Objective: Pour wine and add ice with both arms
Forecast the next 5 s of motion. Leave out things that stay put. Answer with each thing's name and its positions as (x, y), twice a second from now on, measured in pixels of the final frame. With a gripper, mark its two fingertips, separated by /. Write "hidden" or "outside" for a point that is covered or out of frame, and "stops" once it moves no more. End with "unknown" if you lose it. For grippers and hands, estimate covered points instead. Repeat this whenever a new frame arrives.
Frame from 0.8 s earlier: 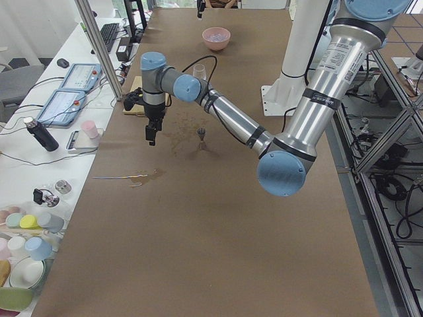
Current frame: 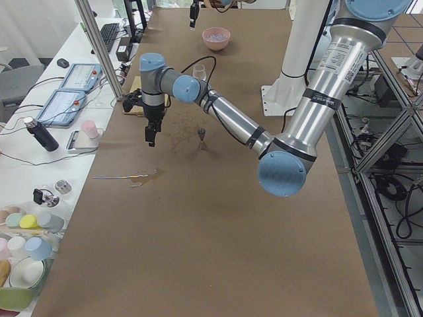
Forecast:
robot's left gripper: (152, 146)/(159, 133) (154, 149)/(160, 135) (153, 150)/(159, 136) (153, 151)/(159, 137) (153, 151)/(159, 137) (151, 152)/(157, 138) (149, 166)/(157, 149) (152, 199)/(161, 178) (163, 232)/(174, 208) (169, 246)/(176, 220) (171, 252)/(178, 226)
robot's right gripper: (192, 28)/(193, 28) (196, 43)/(197, 43) (198, 55)/(198, 55) (198, 62)/(199, 61) (198, 62)/(198, 61) (196, 55)/(197, 51) (200, 36)/(200, 30) (201, 17)/(199, 11) (210, 11)/(208, 5) (215, 3)/outside outside

